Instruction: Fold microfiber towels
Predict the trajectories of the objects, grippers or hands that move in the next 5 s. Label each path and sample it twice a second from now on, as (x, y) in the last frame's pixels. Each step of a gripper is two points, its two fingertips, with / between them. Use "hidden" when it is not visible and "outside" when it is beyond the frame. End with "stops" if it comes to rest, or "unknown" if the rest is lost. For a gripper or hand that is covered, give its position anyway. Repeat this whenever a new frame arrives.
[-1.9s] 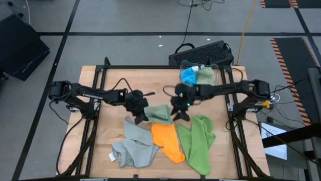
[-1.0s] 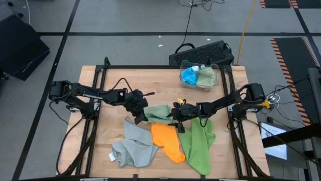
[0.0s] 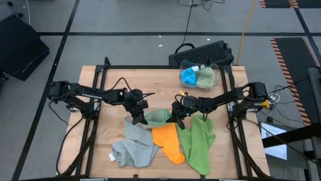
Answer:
pale green microfiber towel: (154, 118) (156, 117) (157, 116) (157, 116) (157, 116) (159, 117) (155, 116) (151, 114) (147, 112) stops
robot's left gripper: (147, 124)/(147, 124) (148, 122)/(149, 122) (148, 120)/(148, 121) (139, 111)/(143, 115) (140, 120)/(149, 119) (147, 125)/(152, 125) (150, 121)/(150, 122) (146, 114)/(146, 114) (139, 115)/(140, 115) (136, 113)/(136, 114) (137, 114)/(137, 114)
robot's right gripper: (165, 121)/(165, 121) (165, 116)/(165, 116) (165, 112)/(166, 111) (166, 112)/(167, 111) (166, 112)/(167, 110) (166, 112)/(167, 110) (169, 110)/(170, 109) (173, 102)/(176, 99) (151, 100)/(151, 93) (144, 108)/(141, 99) (144, 117)/(140, 108)

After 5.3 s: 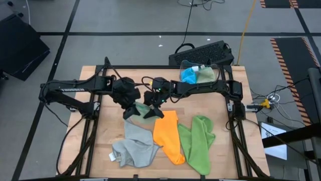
pale green microfiber towel: (145, 113) (145, 109) (162, 92) (186, 70) (202, 69) (205, 71) (206, 73) (208, 74) stops
robot's left gripper: (140, 114)/(140, 114) (137, 110)/(138, 112) (130, 96)/(135, 102) (129, 86)/(134, 90) (133, 78)/(138, 80) (135, 73)/(139, 76) (135, 74)/(139, 76) (136, 75)/(139, 77) (137, 79)/(140, 81) (137, 81)/(140, 84) (138, 82)/(140, 85)
robot's right gripper: (144, 118)/(140, 111) (144, 111)/(143, 111) (157, 98)/(157, 98) (180, 69)/(181, 69) (197, 64)/(198, 64) (205, 70)/(206, 71) (207, 72)/(208, 73) (208, 73)/(212, 74) (210, 68)/(216, 70) (204, 69)/(204, 69) (208, 77)/(208, 77)

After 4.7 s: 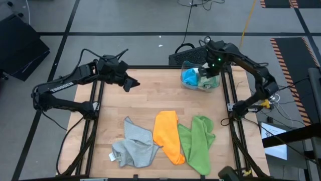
robot's right gripper: (206, 78)/(207, 78) (210, 80)/(210, 80) (208, 84)/(208, 84) (208, 73)/(208, 73) (210, 70)/(210, 70) (208, 75)/(208, 75) (213, 72)/(213, 72) (214, 71)/(214, 71) (211, 74)/(211, 74) (213, 71)/(213, 71) (208, 71)/(208, 71)

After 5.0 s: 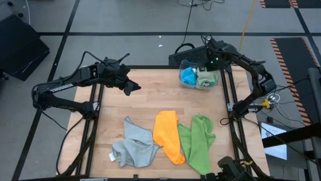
gray microfiber towel: (135, 146) (135, 146) (135, 146) (135, 146) (135, 146) (135, 146) (138, 140) (140, 133) (147, 115) (152, 103) (152, 100)
robot's left gripper: (138, 85)/(141, 88) (139, 88)/(141, 90) (139, 89)/(141, 91) (130, 100)/(134, 104) (129, 114)/(129, 123) (130, 118)/(128, 127) (129, 122)/(128, 125) (140, 116)/(140, 116) (149, 97)/(149, 97) (152, 85)/(152, 85) (151, 77)/(151, 78)
robot's right gripper: (208, 71)/(208, 71) (207, 80)/(207, 80) (211, 75)/(211, 75) (206, 79)/(206, 79) (197, 90)/(197, 90) (196, 92)/(196, 92) (196, 90)/(196, 90) (187, 80)/(187, 80) (172, 90)/(172, 89) (164, 95)/(163, 92) (160, 98)/(162, 93)

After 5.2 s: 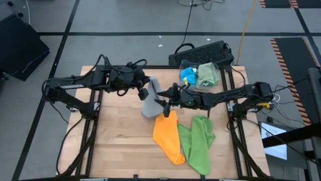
gray microfiber towel: (152, 100) (152, 99) (157, 103) (165, 109) (166, 108) (168, 103) (170, 99) (171, 98) (170, 100) (167, 103) (165, 104)
robot's left gripper: (151, 78)/(151, 78) (151, 79)/(151, 79) (145, 82)/(146, 84) (151, 87)/(155, 95) (158, 102)/(161, 110) (154, 103)/(157, 110) (165, 101)/(172, 111) (169, 100)/(174, 106) (171, 103)/(172, 104) (151, 99)/(151, 99) (150, 99)/(150, 99)
robot's right gripper: (155, 98)/(157, 93) (155, 91)/(156, 90) (160, 96)/(160, 96) (170, 99)/(170, 99) (170, 94)/(170, 94) (171, 90)/(171, 90) (172, 86)/(172, 86) (173, 85)/(173, 85) (172, 86)/(172, 86) (177, 106)/(178, 104) (176, 118)/(176, 113)

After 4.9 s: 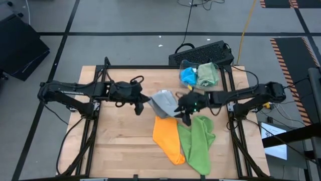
gray microfiber towel: (165, 104) (165, 104) (165, 104) (165, 104) (161, 109) (157, 114) (154, 119) (152, 110) (151, 106) (151, 108) (151, 111)
robot's left gripper: (150, 99)/(150, 99) (150, 97)/(150, 97) (150, 94)/(150, 94) (150, 95)/(150, 95) (147, 96)/(147, 96) (123, 108)/(123, 108) (132, 98)/(132, 99) (128, 82)/(128, 83) (125, 79)/(125, 80) (127, 99)/(127, 99) (130, 114)/(130, 114)
robot's right gripper: (174, 116)/(174, 112) (182, 120)/(182, 115) (179, 120)/(180, 114) (179, 115)/(179, 115) (180, 107)/(180, 107) (175, 95)/(175, 95) (164, 94)/(164, 94) (163, 75)/(163, 75) (161, 69)/(161, 69) (169, 87)/(169, 87) (176, 109)/(176, 109)

